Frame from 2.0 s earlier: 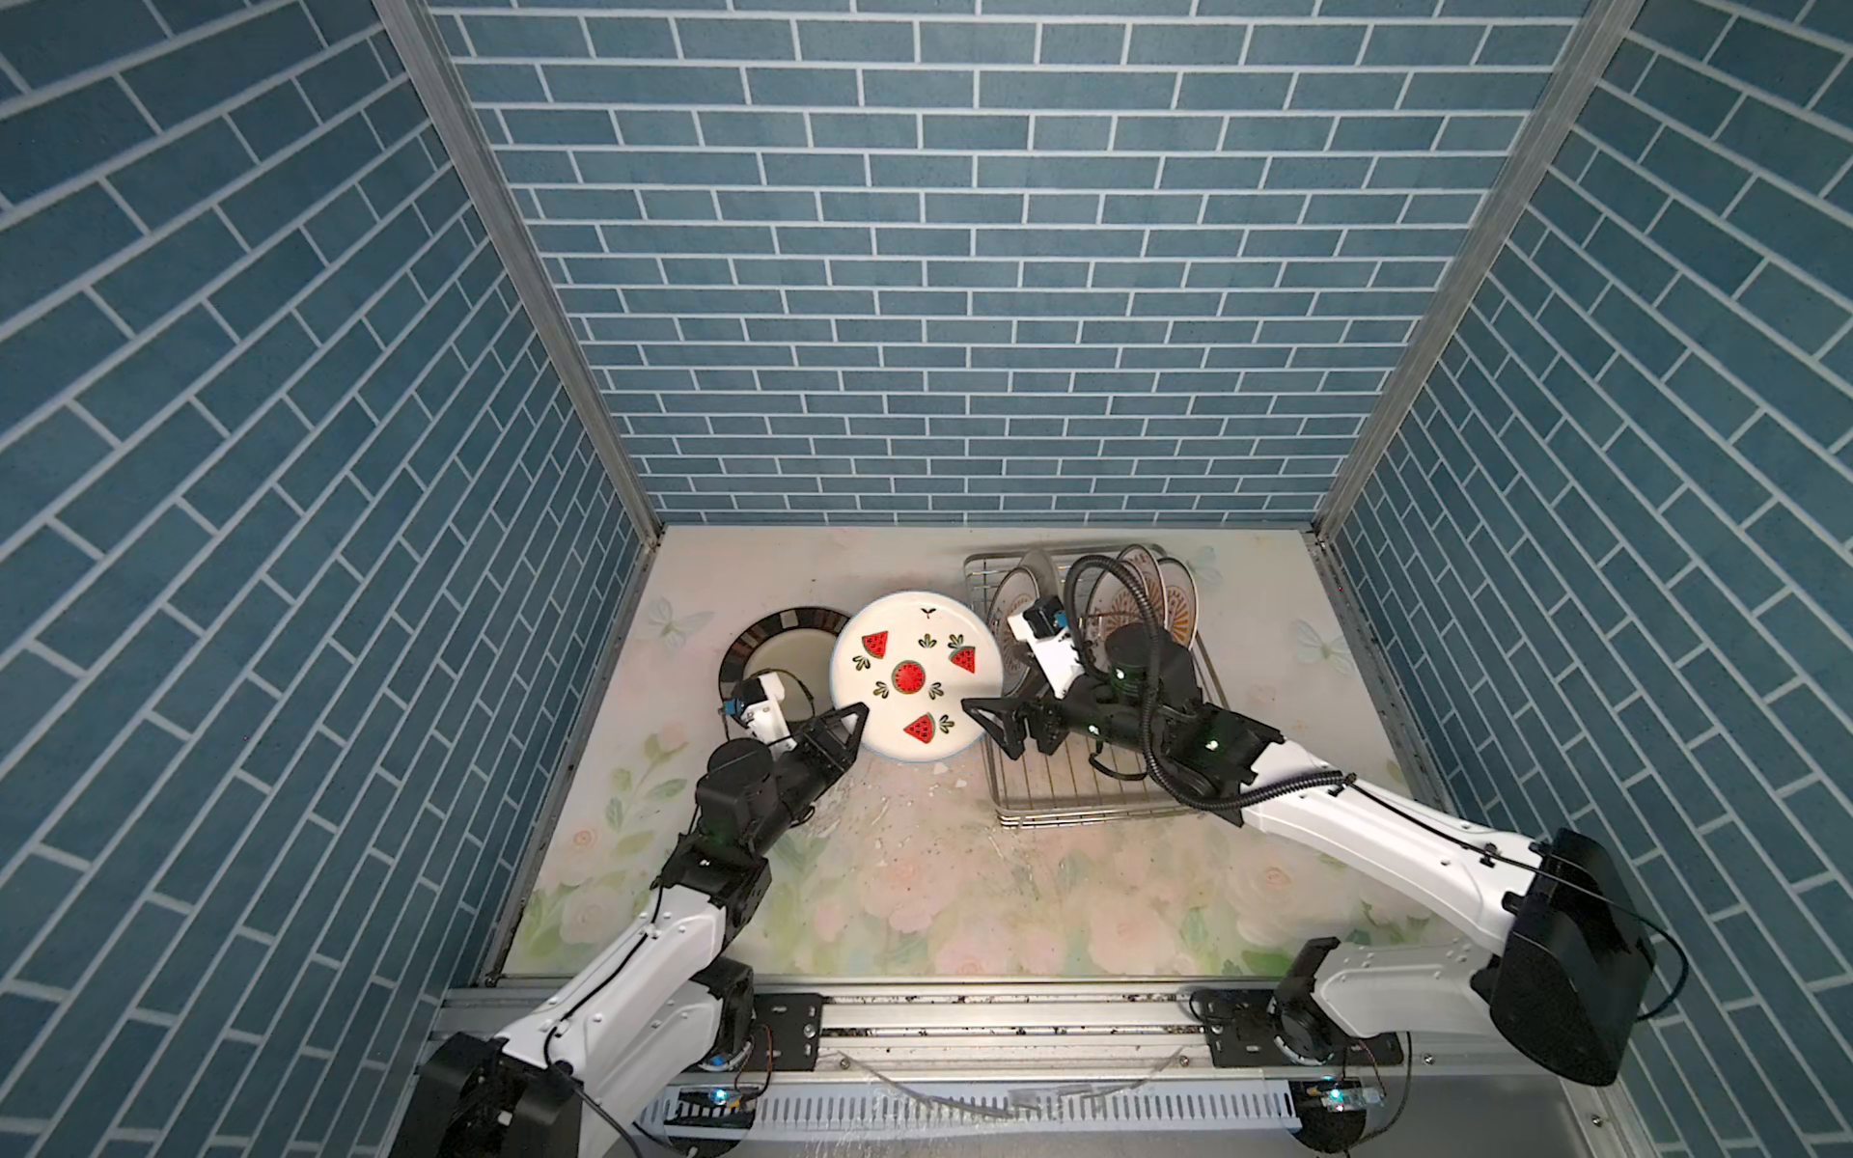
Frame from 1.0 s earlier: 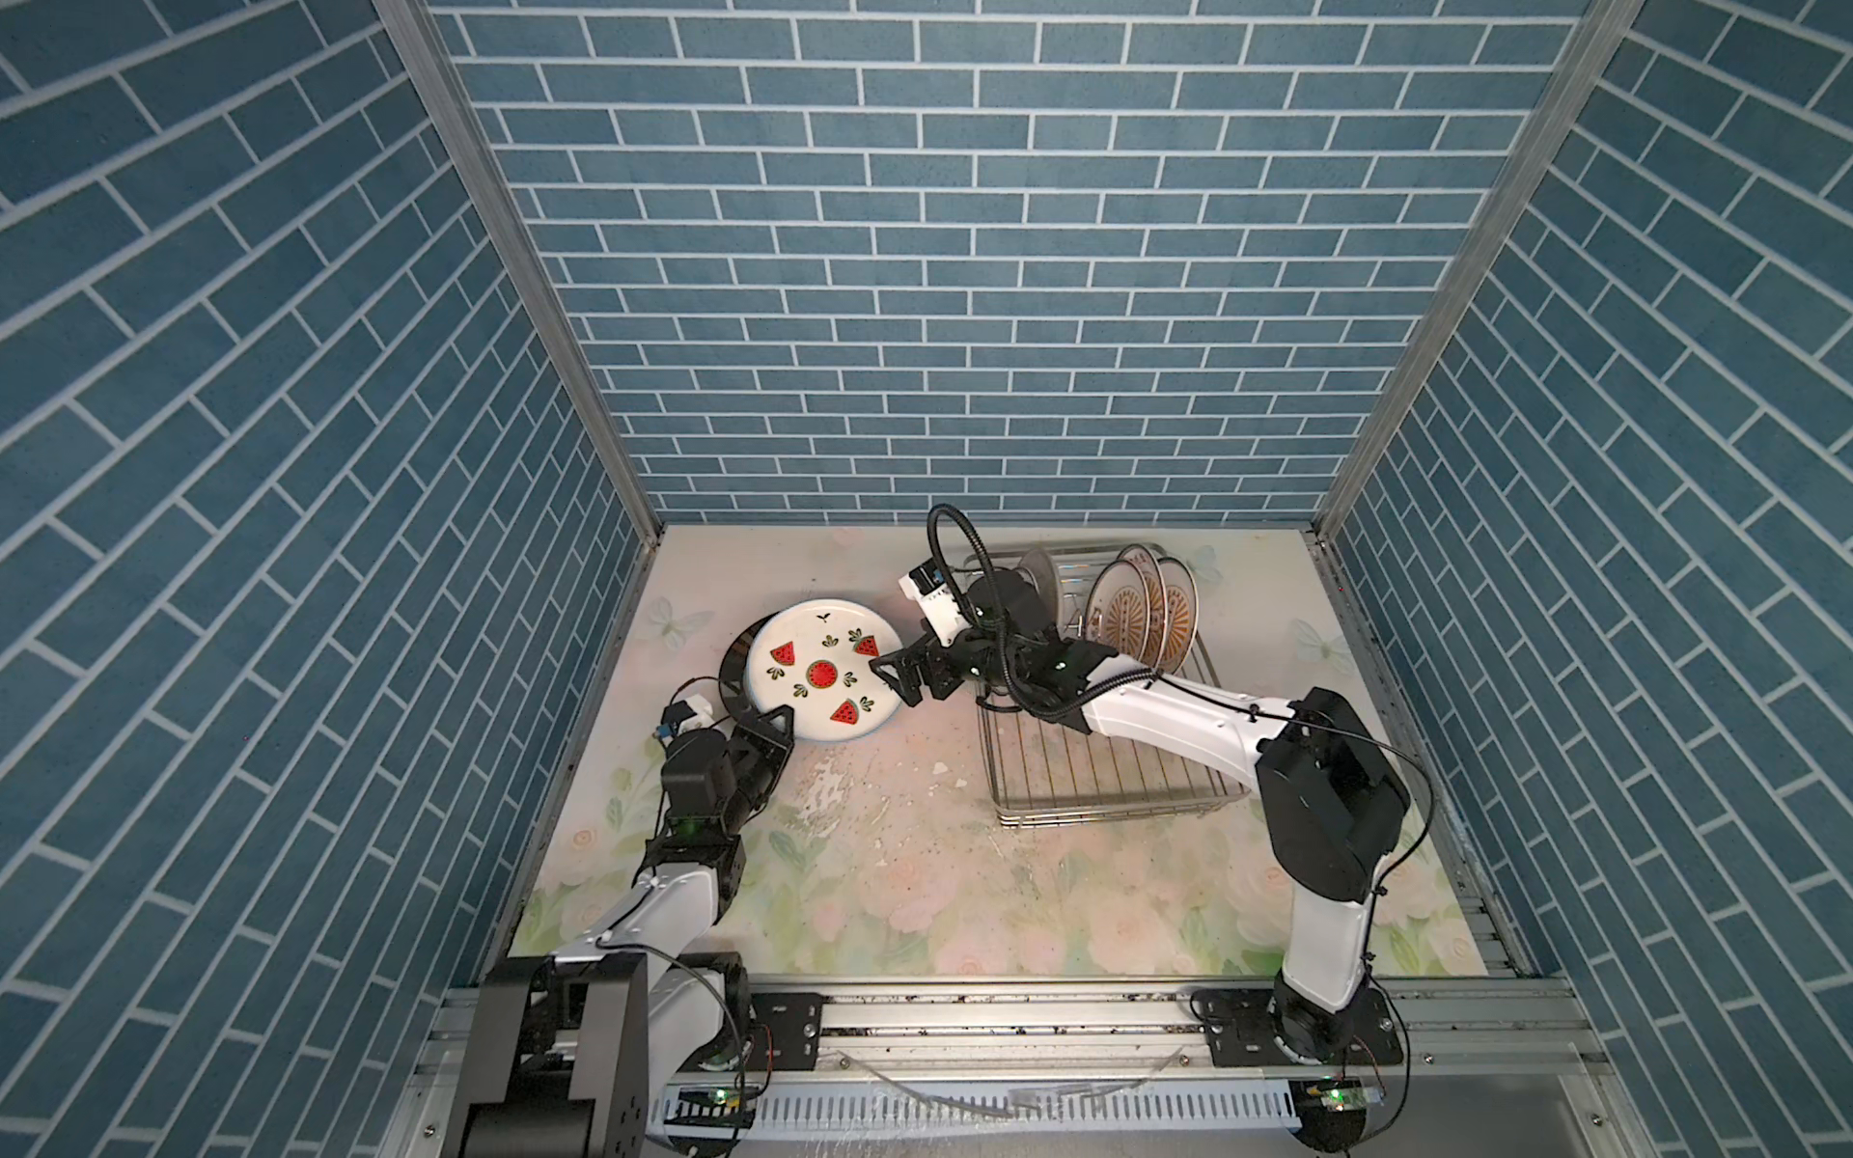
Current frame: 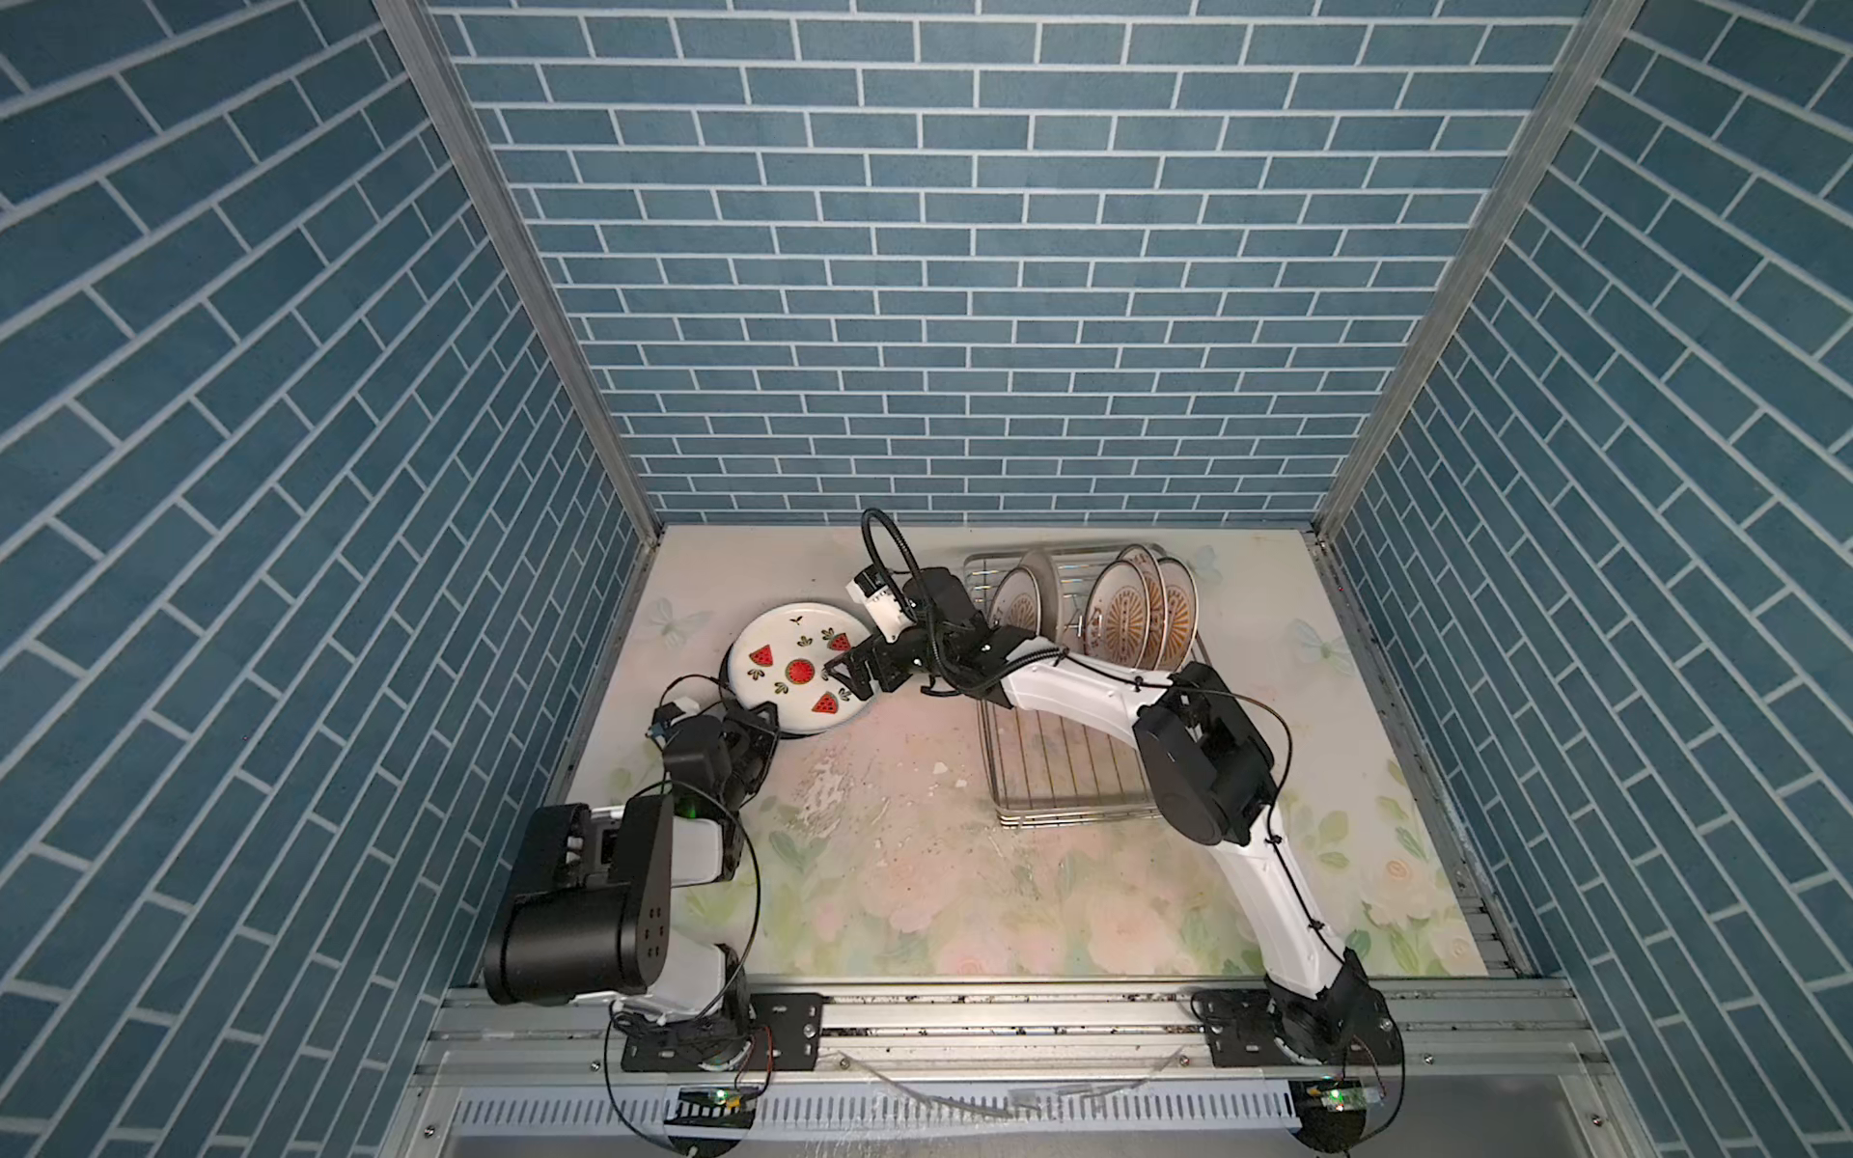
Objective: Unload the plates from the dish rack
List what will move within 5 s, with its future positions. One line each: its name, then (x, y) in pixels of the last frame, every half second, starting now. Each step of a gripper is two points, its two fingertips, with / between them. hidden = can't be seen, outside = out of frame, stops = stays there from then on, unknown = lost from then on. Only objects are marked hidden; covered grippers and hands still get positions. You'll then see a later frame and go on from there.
robot's left gripper: (771, 710)/(773, 704) (766, 710)/(768, 704) (759, 715)/(761, 708) (758, 711)/(760, 704) (757, 711)/(761, 701) (759, 721)/(766, 701) (746, 722)/(762, 685) (735, 724)/(755, 681) (720, 705)/(753, 648) (770, 681)/(816, 648) (855, 681)/(901, 677)
robot's right gripper: (824, 670)/(870, 634) (817, 668)/(862, 634) (815, 675)/(860, 640) (814, 678)/(858, 643) (813, 680)/(857, 645) (813, 681)/(857, 645) (812, 681)/(857, 646) (818, 692)/(862, 657) (818, 677)/(865, 637) (868, 684)/(921, 638) (968, 673)/(1035, 631)

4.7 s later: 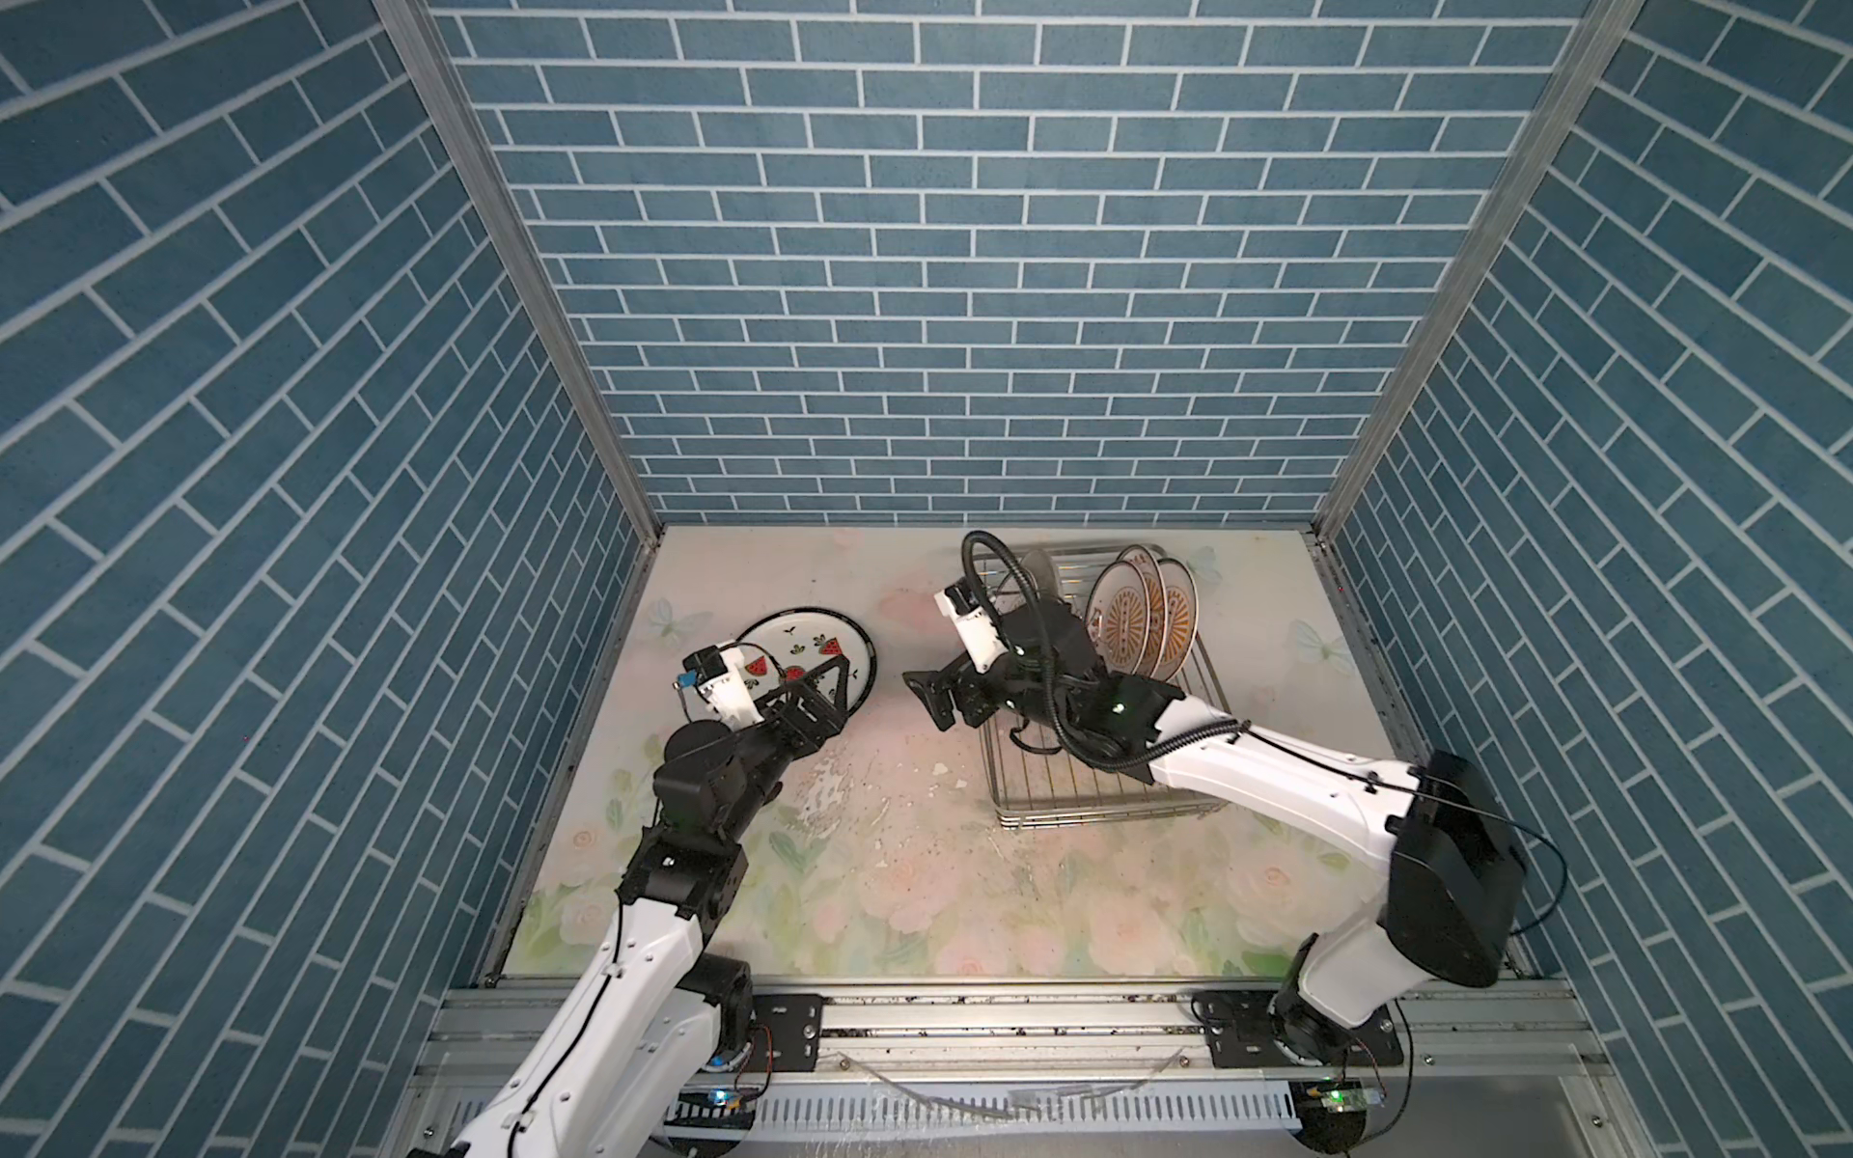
robot's left gripper: (800, 681)/(845, 659) (894, 692)/(942, 698) (929, 692)/(981, 709) (944, 676)/(999, 695) (948, 668)/(1005, 686) (949, 667)/(1007, 687) (950, 677)/(1006, 697) (948, 684)/(1003, 704) (944, 685)/(999, 704) (933, 685)/(989, 703) (929, 685)/(985, 703)
robot's right gripper: (906, 677)/(965, 632) (1001, 673)/(1073, 635) (1047, 653)/(1124, 629) (1050, 623)/(1109, 609) (1055, 608)/(1098, 600) (1053, 596)/(1088, 590) (1053, 599)/(1080, 594) (1052, 603)/(1071, 600) (1051, 600)/(1065, 598) stops

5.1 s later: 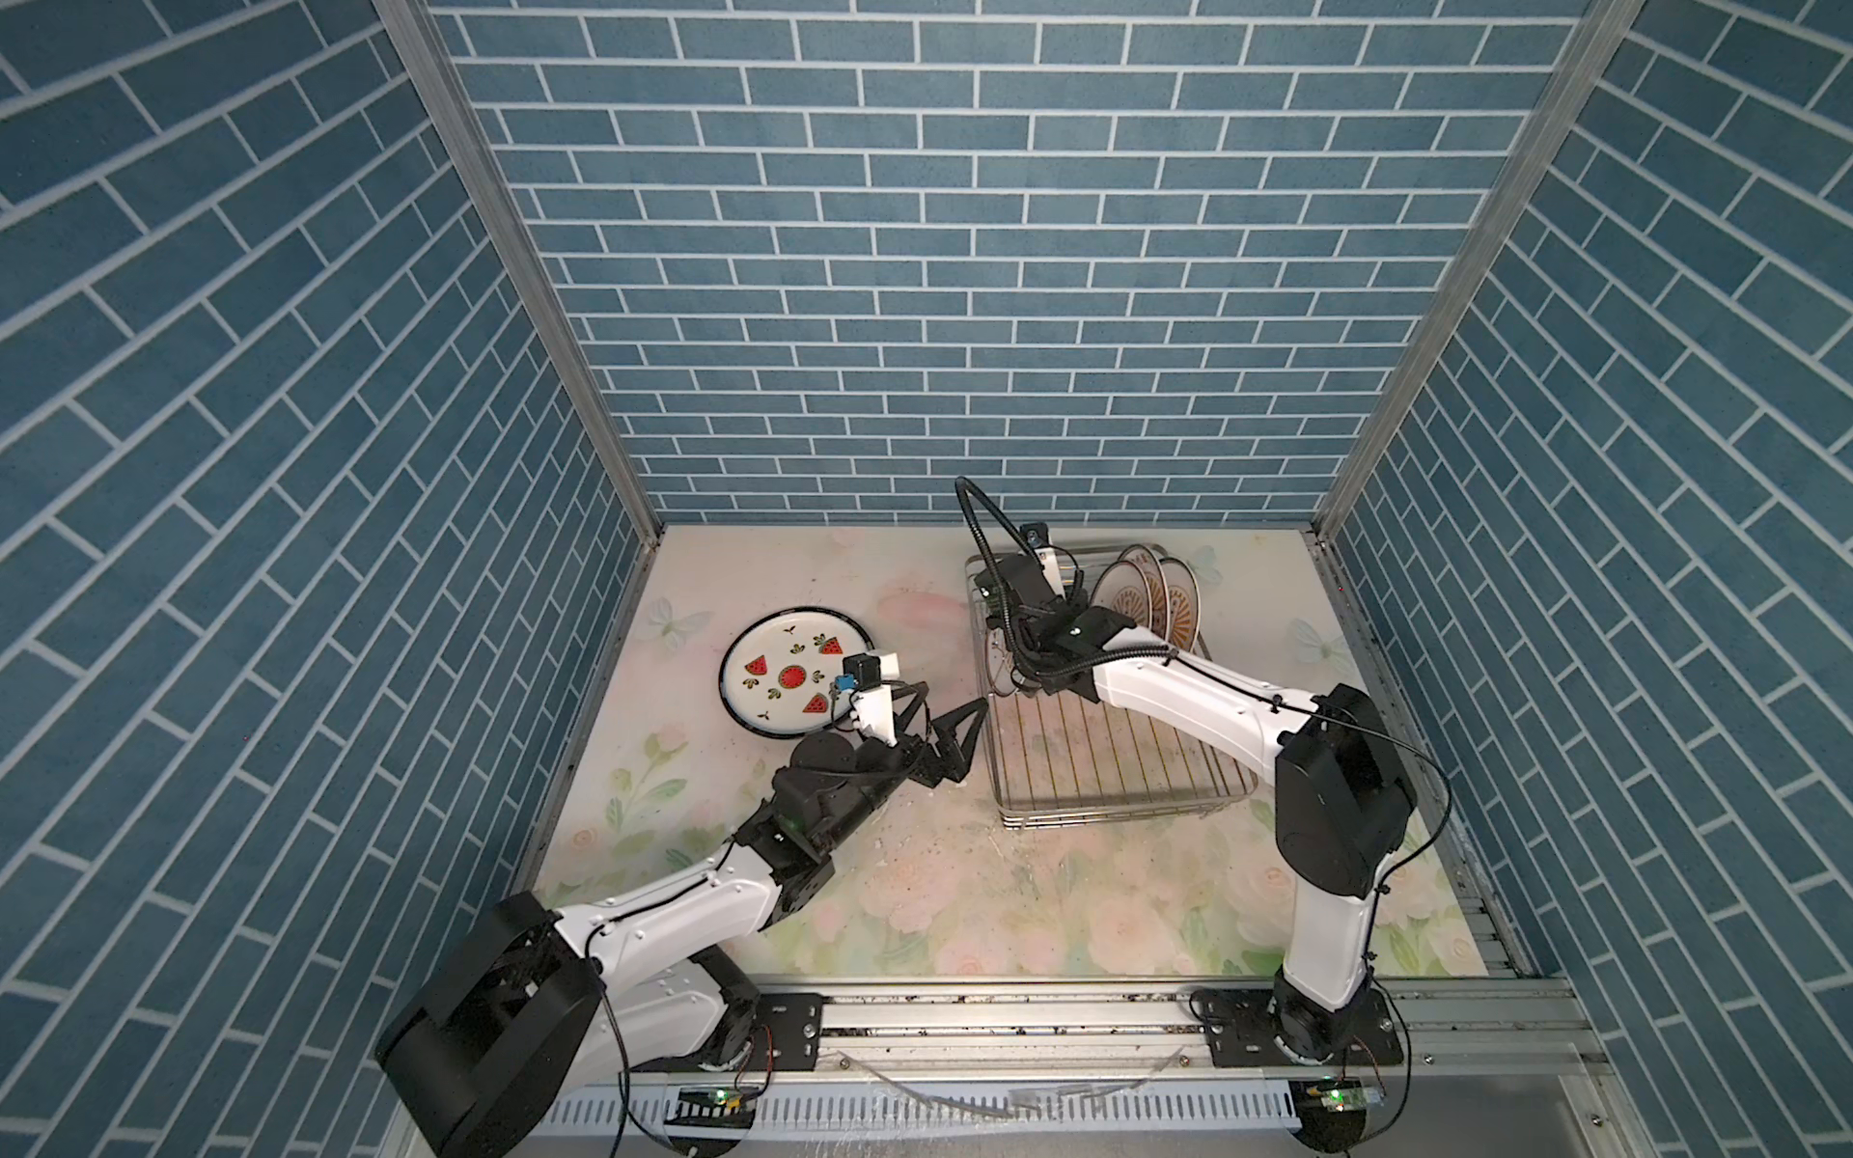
plain cream plate: (1039, 611) (1039, 613) (1042, 614) (1049, 611) (1062, 619) (1090, 636) (1114, 655) (1089, 680) (1072, 676) (1055, 672) (1054, 669)
robot's left gripper: (929, 686)/(985, 704) (930, 691)/(986, 706) (930, 693)/(985, 707) (929, 691)/(984, 705) (937, 694)/(990, 708) (954, 695)/(1012, 712) (967, 697)/(1030, 718) (966, 687)/(1023, 708) (974, 696)/(1017, 711) (990, 697)/(1003, 701) (995, 699)/(1001, 700)
robot's right gripper: (1047, 595)/(1057, 594) (1046, 594)/(1056, 592) (1049, 590)/(1059, 588) (1068, 572)/(1077, 570) (1099, 571)/(1109, 570) (1121, 595)/(1132, 593) (1161, 622)/(1171, 620) (1135, 641)/(1142, 639) (1114, 626)/(1119, 624) stops

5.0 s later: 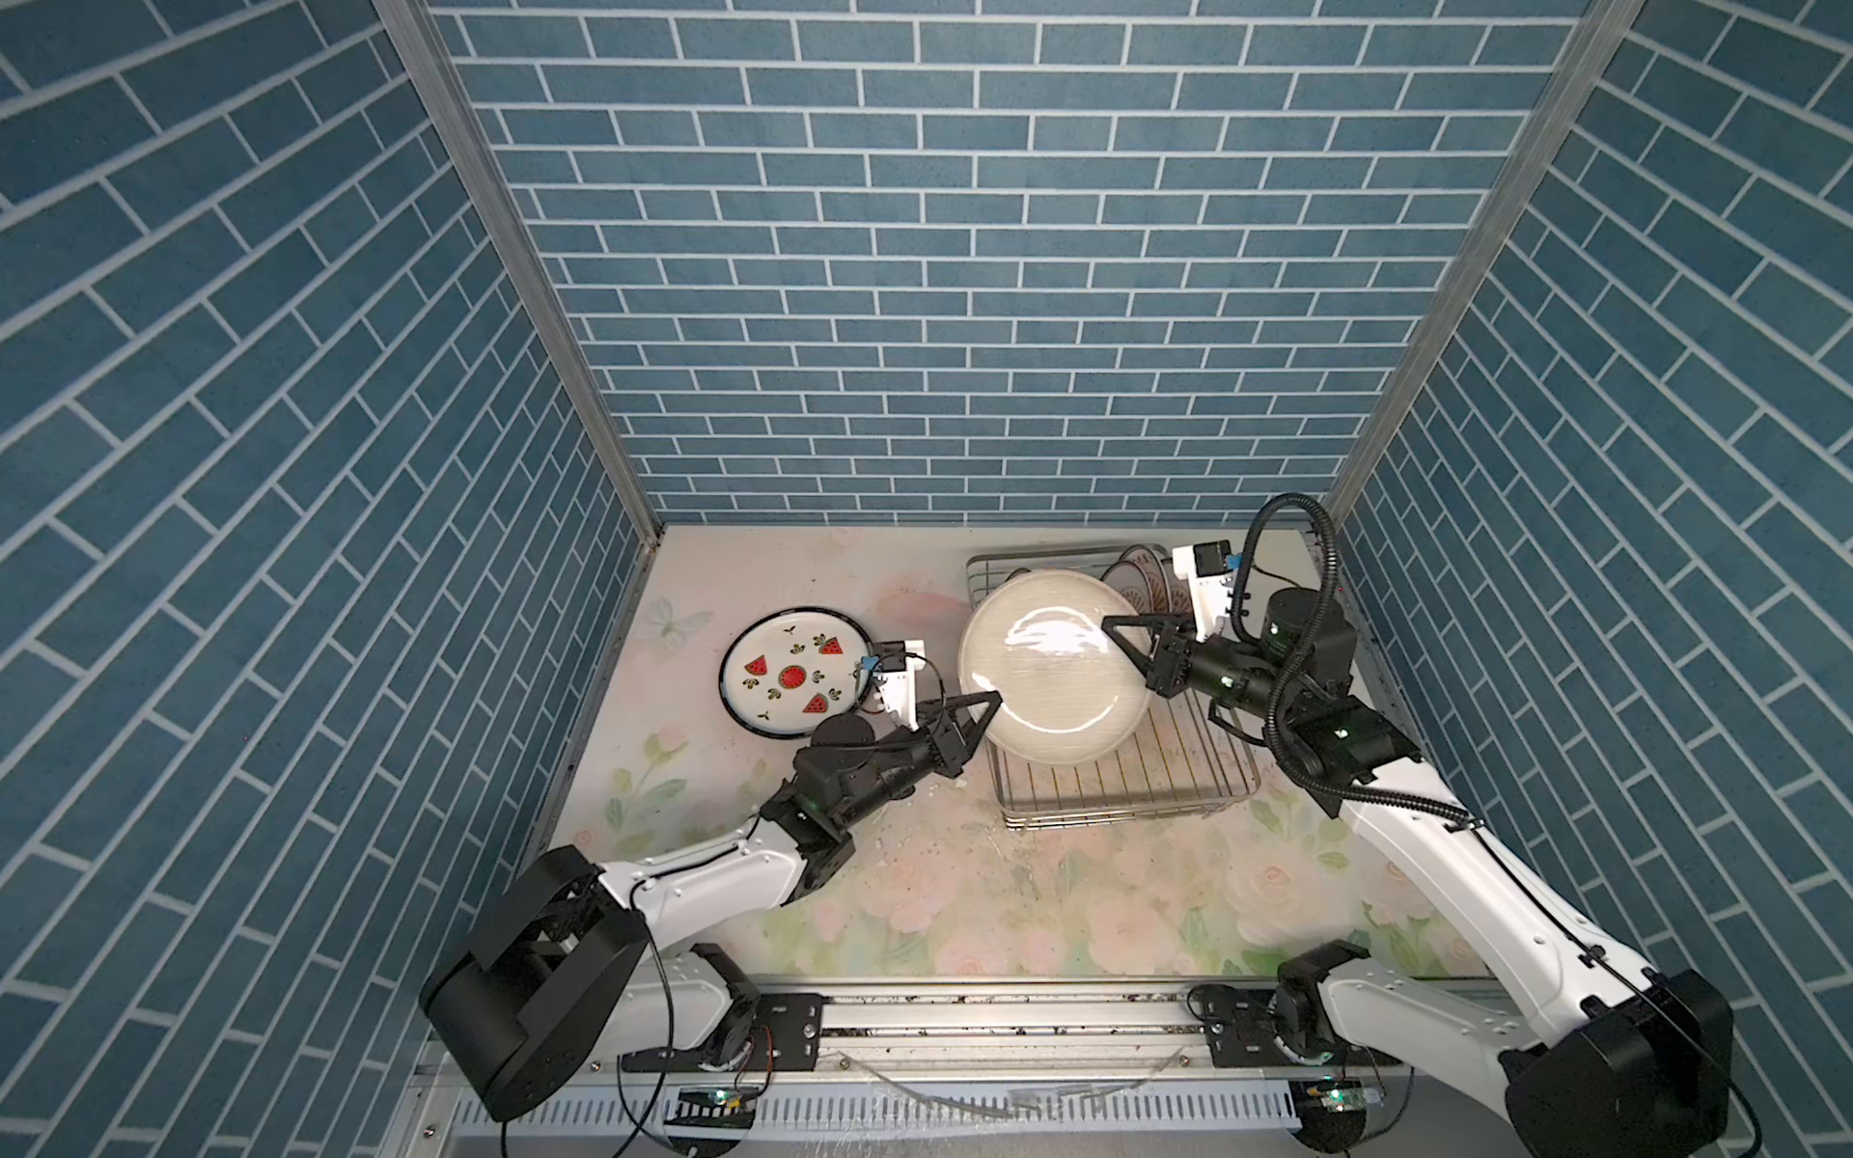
plain cream plate: (1054, 669) (1054, 669) (1055, 681) (1056, 692) (1050, 694) (1026, 691) (986, 684) (935, 677) (890, 673) (841, 669) (806, 674)
robot's left gripper: (994, 698)/(1001, 699) (997, 701)/(1002, 701) (1001, 709)/(1005, 709) (998, 726)/(1001, 725) (990, 725)/(994, 723) (969, 721)/(972, 719) (928, 720)/(932, 718) (879, 720)/(883, 717) (846, 718)/(849, 715) (805, 723)/(808, 719) (772, 728)/(775, 722)
robot's right gripper: (1103, 622)/(1108, 621) (1098, 620)/(1106, 618) (1080, 630)/(1107, 625) (1069, 635)/(1110, 631) (1092, 621)/(1140, 618) (1106, 632)/(1156, 621) (1076, 658)/(1125, 630) (1017, 692)/(1066, 648) (976, 692)/(1025, 647) (915, 684)/(964, 639) (880, 674)/(929, 634)

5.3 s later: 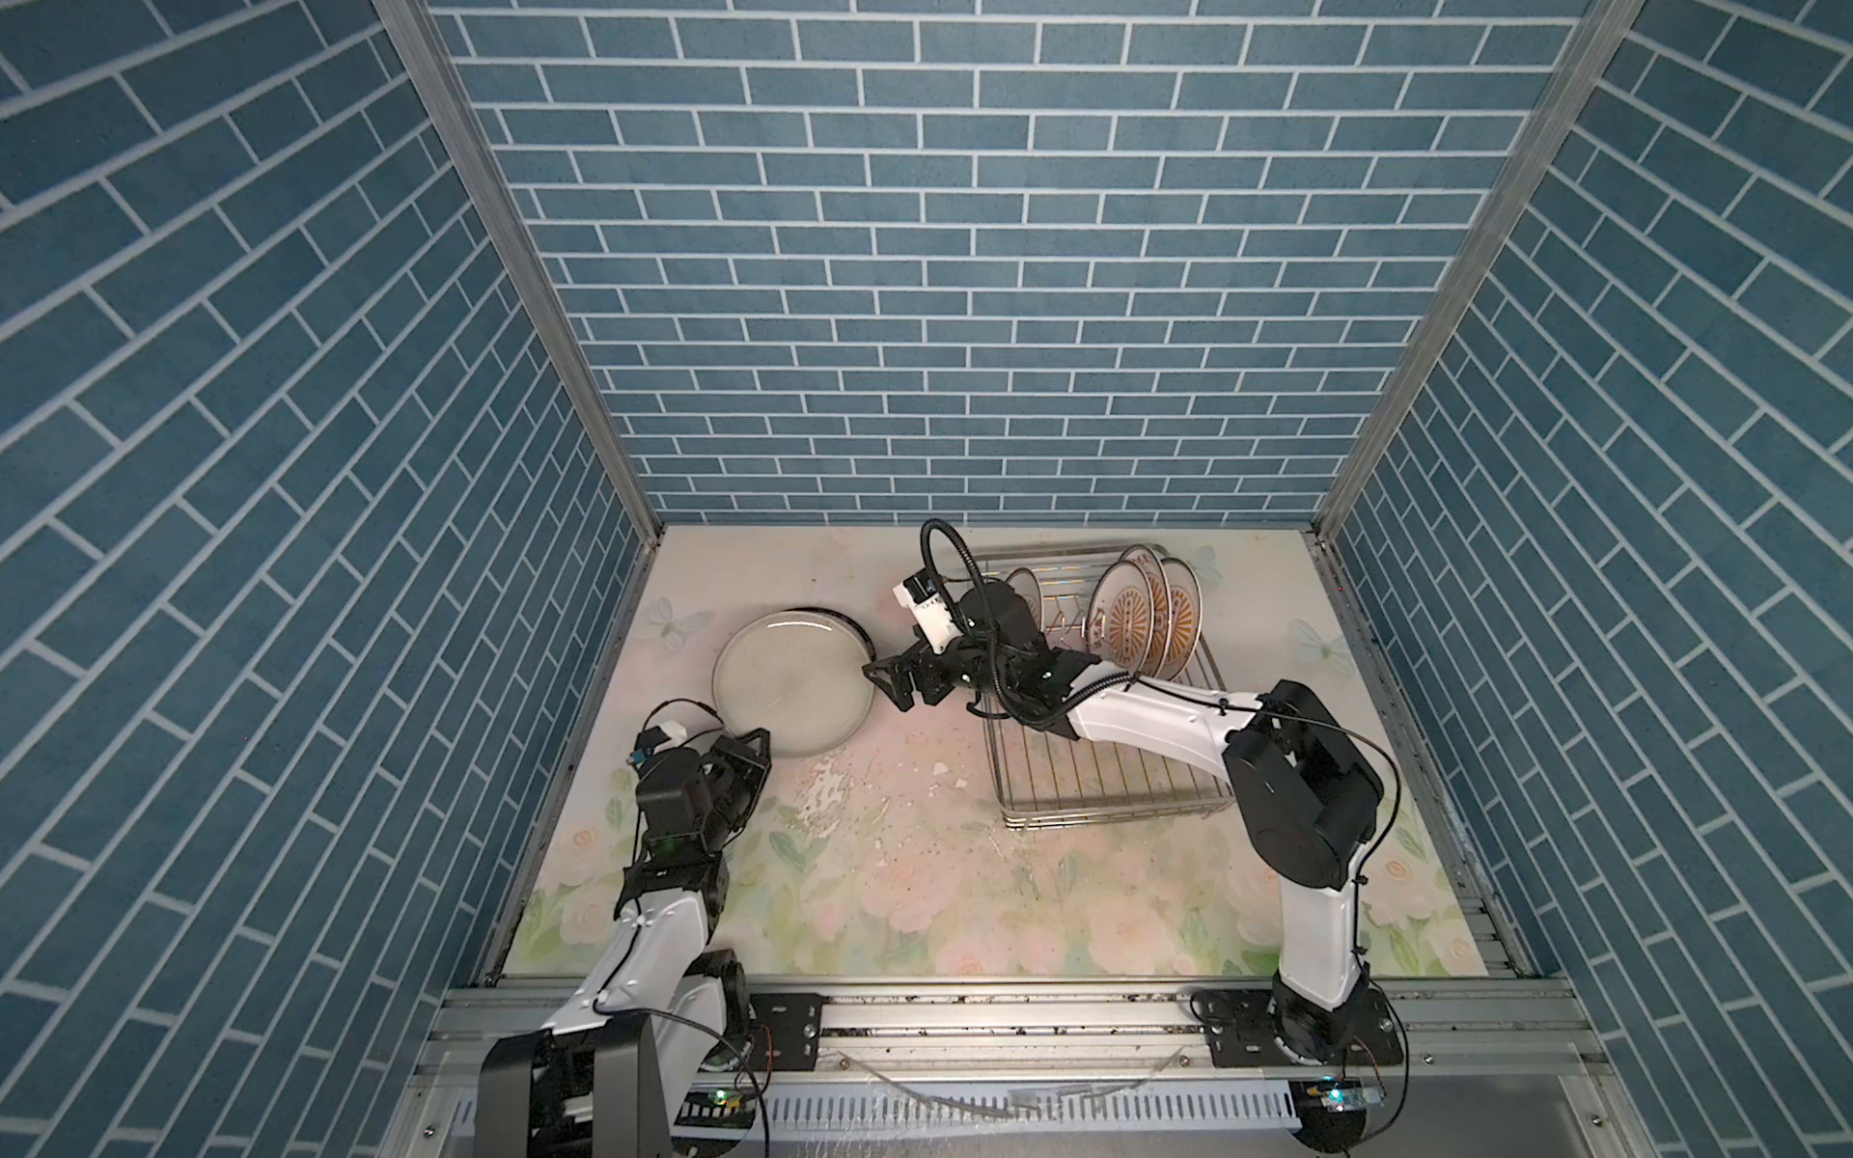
robot's left gripper: (764, 736)/(766, 731) (758, 734)/(760, 729) (754, 731)/(756, 725) (756, 725)/(758, 719) (757, 717)/(759, 711) (761, 712)/(763, 706) (760, 713)/(763, 703) (755, 720)/(762, 702) (748, 723)/(759, 693) (719, 720)/(739, 672) (746, 697)/(784, 652)
robot's right gripper: (863, 671)/(911, 632) (842, 663)/(889, 625) (833, 648)/(883, 612) (834, 657)/(885, 624) (828, 652)/(879, 619) (821, 647)/(871, 615) (823, 652)/(874, 620) (825, 655)/(875, 623) (826, 657)/(876, 625) (831, 666)/(880, 633) (860, 656)/(917, 613)

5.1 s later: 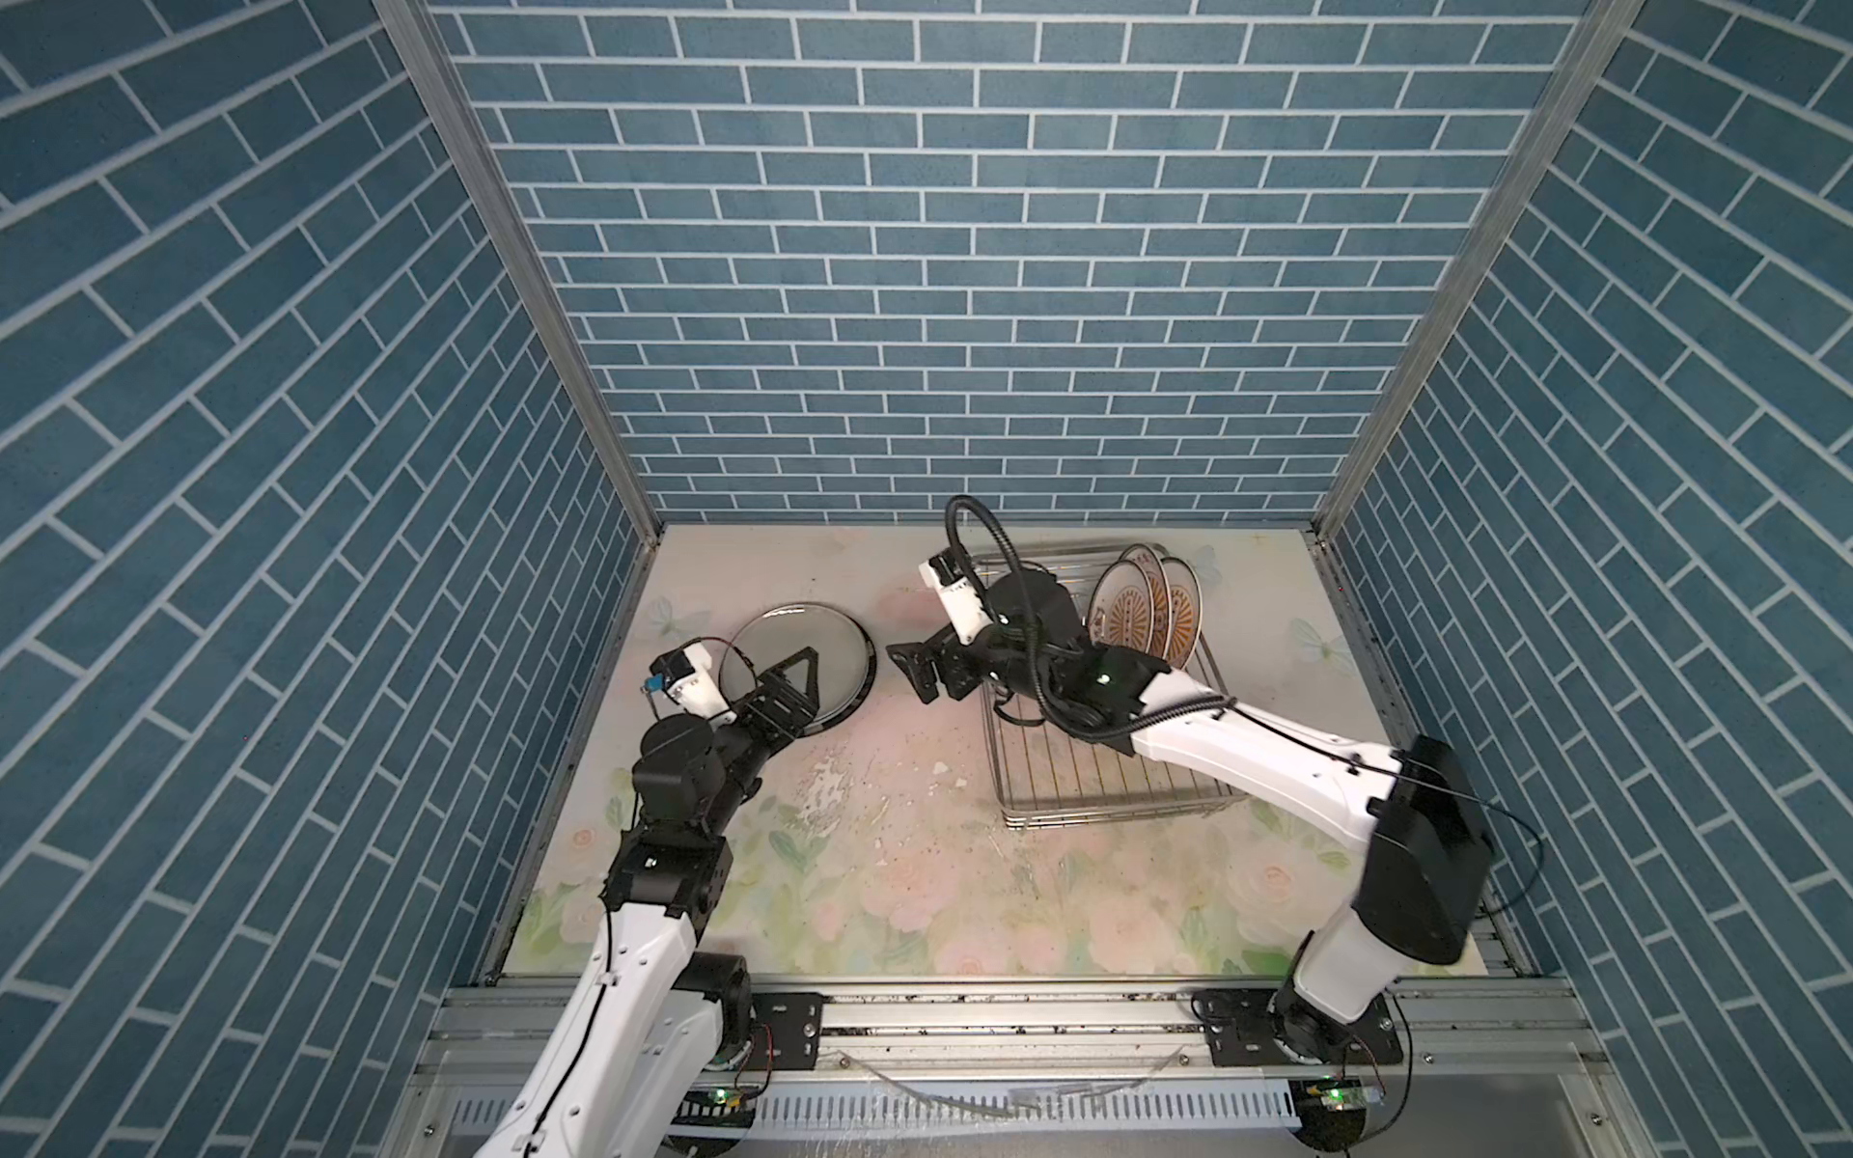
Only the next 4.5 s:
robot's left gripper: (774, 686)/(814, 653) (901, 697)/(951, 707) (961, 696)/(1020, 721) (997, 685)/(1059, 716) (1031, 636)/(1098, 671) (1046, 630)/(1111, 663) (1052, 634)/(1116, 665) (1054, 632)/(1117, 658) (1032, 665)/(1091, 686) (1012, 671)/(1069, 690)
robot's right gripper: (889, 652)/(949, 608) (1014, 685)/(1081, 640) (1097, 667)/(1170, 643) (1107, 639)/(1185, 628) (1143, 586)/(1198, 585) (1160, 576)/(1194, 576) (1159, 579)/(1174, 578) stops

